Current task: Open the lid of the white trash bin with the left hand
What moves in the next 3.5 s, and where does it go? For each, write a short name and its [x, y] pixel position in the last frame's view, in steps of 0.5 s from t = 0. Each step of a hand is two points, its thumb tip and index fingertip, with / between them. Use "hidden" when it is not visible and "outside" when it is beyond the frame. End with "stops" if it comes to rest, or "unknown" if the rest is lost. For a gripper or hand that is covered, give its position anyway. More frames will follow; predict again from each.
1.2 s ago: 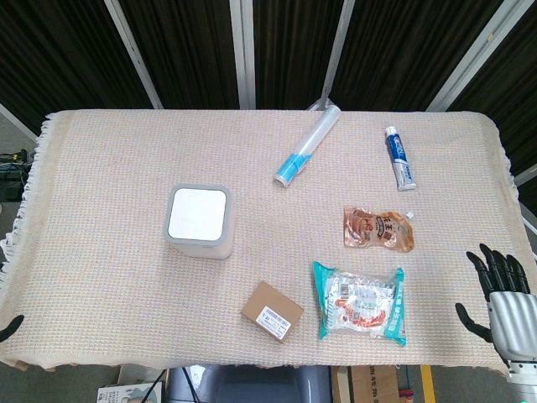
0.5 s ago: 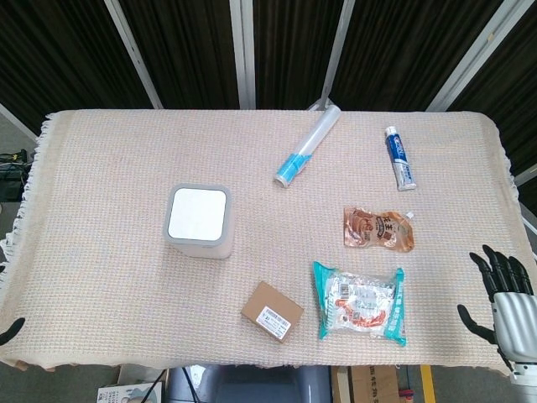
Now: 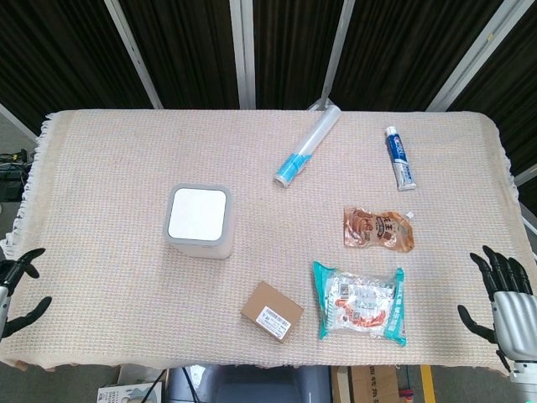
left robot hand: [50, 298]/[44, 250] [113, 250]/[131, 222] [159, 241]/[177, 220] [177, 247]/[193, 227] [179, 248]/[195, 228] [143, 267]/[152, 235] [86, 297]/[85, 251] [55, 325]/[49, 275]
right robot hand: [460, 306]/[472, 254] [455, 309]/[464, 257] [456, 309]/[466, 257] [458, 308]/[469, 256] [458, 306]/[469, 255] [456, 307]/[466, 255] [454, 308]/[463, 257] [451, 307]/[457, 256]

